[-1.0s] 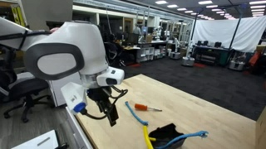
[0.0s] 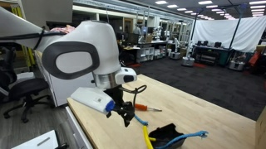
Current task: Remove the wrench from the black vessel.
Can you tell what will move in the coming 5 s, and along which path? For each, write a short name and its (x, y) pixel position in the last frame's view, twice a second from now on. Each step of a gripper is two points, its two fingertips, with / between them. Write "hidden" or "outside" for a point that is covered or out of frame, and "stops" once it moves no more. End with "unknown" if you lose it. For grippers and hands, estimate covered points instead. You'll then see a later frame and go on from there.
yellow T-handle wrench: (153, 140) (153, 140) (153, 140) (153, 140) (155, 139) (157, 138) (158, 137) (157, 127) (147, 118) (132, 117) (126, 122)
blue rope: (182, 137) (182, 137) (182, 137) (182, 137) (181, 136) (180, 134) stops
black robot gripper: (126, 127)/(123, 116) (125, 133)/(145, 126) (136, 143)/(158, 135) (139, 147)/(161, 144) (144, 146)/(160, 143) (148, 144)/(158, 141) (153, 141)/(157, 139) (150, 134)/(155, 132) (140, 129)/(144, 126) (126, 127)/(130, 124) (118, 132)/(124, 128)

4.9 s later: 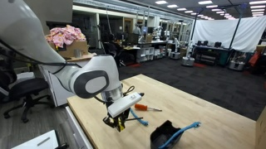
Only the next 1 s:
black robot gripper: (119, 131)/(124, 128) (116, 133)/(126, 127) (113, 135)/(128, 125)

